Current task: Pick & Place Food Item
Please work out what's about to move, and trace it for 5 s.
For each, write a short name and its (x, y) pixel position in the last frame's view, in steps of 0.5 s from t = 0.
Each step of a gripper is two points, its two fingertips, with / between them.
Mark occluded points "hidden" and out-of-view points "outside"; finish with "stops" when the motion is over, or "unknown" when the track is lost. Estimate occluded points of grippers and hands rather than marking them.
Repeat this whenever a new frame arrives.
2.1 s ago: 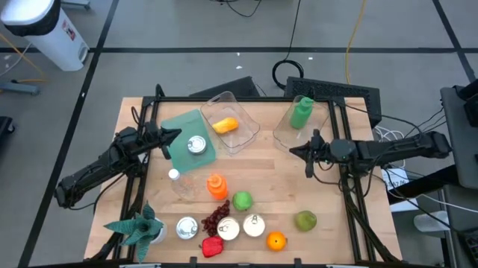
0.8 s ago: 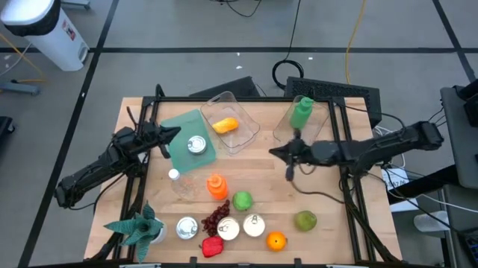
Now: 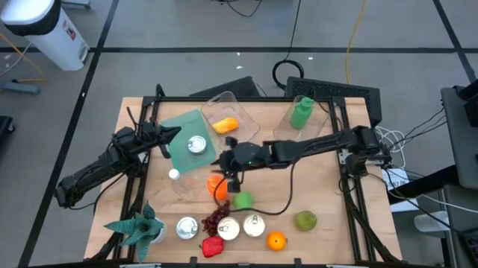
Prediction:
orange bottle: (217, 186) (217, 186) (217, 186) (217, 186) (217, 186) (217, 187) (239, 162) (281, 128) (293, 127) (289, 134) (288, 136)
robot's right gripper: (212, 170)/(212, 165) (210, 191)/(207, 177) (212, 183)/(211, 173) (213, 184)/(212, 174) (213, 183)/(212, 176) (213, 180)/(213, 178) (238, 155)/(238, 151) (288, 119)/(290, 115) (295, 119)/(297, 116) (291, 128)/(293, 125) (291, 128)/(293, 125)

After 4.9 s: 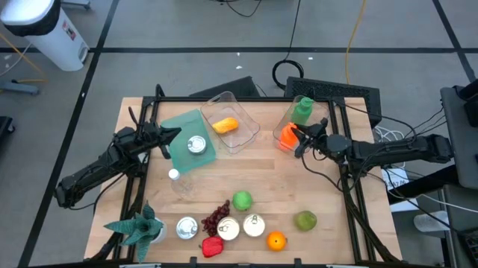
robot's right gripper: (291, 128)/(293, 126) (289, 127)/(296, 120) (282, 129)/(291, 116) (263, 152)/(270, 137) (295, 183)/(298, 167) (299, 216)/(301, 202) (304, 224)/(303, 212) (309, 224)/(309, 214) (308, 221)/(309, 211) (311, 220)/(313, 211) (313, 219)/(314, 215)

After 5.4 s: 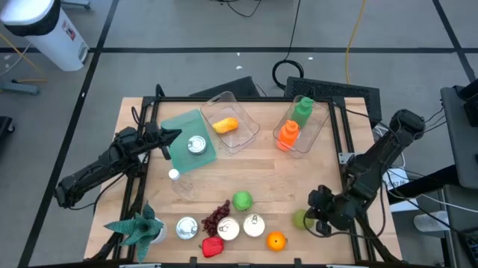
olive green pear: (303, 219) (285, 209) (263, 172) (237, 128) (233, 121) (235, 127) (239, 131) (240, 134) stops
robot's right gripper: (307, 217)/(307, 217) (289, 208)/(289, 208) (270, 163)/(270, 163) (242, 118)/(242, 118) (236, 114)/(236, 114) (237, 119)/(237, 119) (240, 123)/(240, 123) (241, 127)/(242, 127) (240, 128)/(241, 126) (239, 126)/(241, 118) (268, 117)/(269, 110)

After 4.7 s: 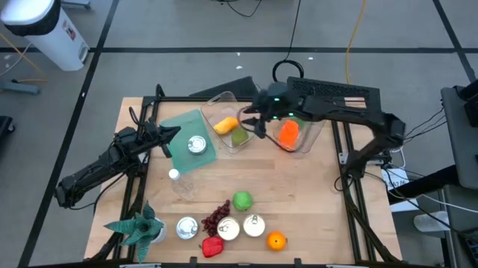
pull-tab tin can: (254, 225) (254, 225) (254, 225) (254, 225) (254, 225) (254, 225) (255, 216) (257, 206) (258, 191) (256, 180) (254, 183)
robot's right gripper: (242, 121)/(243, 113) (287, 124)/(288, 120) (283, 169)/(283, 169) (267, 171)/(267, 171) (254, 187)/(254, 187) (259, 209)/(259, 209) (257, 221)/(257, 221) (263, 207)/(263, 207) (264, 178)/(264, 178) (262, 173)/(262, 173) (255, 176)/(255, 176)

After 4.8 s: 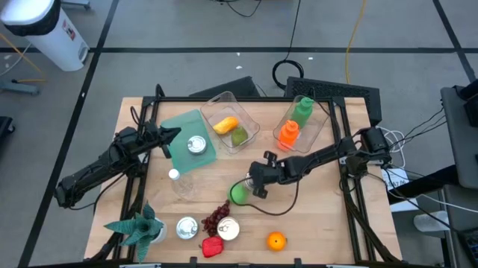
pull-tab tin can: (255, 182) (254, 183) (254, 183) (254, 183) (252, 182) (253, 176) (258, 171) (258, 170) (255, 170) (251, 168) (246, 171)
robot's right gripper: (255, 176)/(255, 176) (258, 167)/(258, 167) (267, 182)/(267, 178) (261, 196)/(259, 188) (259, 195)/(257, 187) (260, 185)/(260, 180) (264, 180)/(264, 180) (256, 179)/(256, 179) (255, 176)/(255, 176) (249, 172)/(249, 172) (244, 164)/(244, 164)

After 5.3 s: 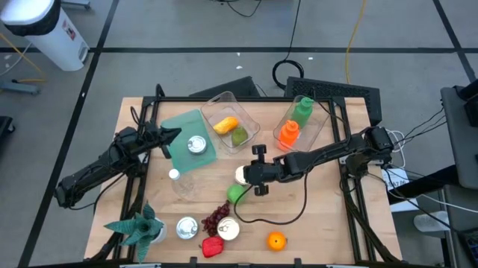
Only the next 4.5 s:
pull-tab tin can: (245, 176) (244, 176) (244, 176) (244, 176) (244, 175) (244, 174) (243, 173) (246, 162) stops
robot's left gripper: (181, 130)/(182, 130) (181, 116)/(181, 116) (224, 135)/(224, 135) (243, 164)/(243, 164) (240, 162)/(240, 162) (236, 162)/(236, 162) (236, 162)/(236, 163) (236, 167)/(236, 168) (236, 171)/(236, 173) (236, 162)/(236, 168)
robot's right gripper: (247, 168)/(247, 168) (255, 170)/(255, 170) (260, 179)/(260, 179) (266, 187)/(266, 187) (257, 180)/(257, 180) (251, 184)/(250, 180) (251, 178)/(249, 175) (249, 172)/(249, 172) stops

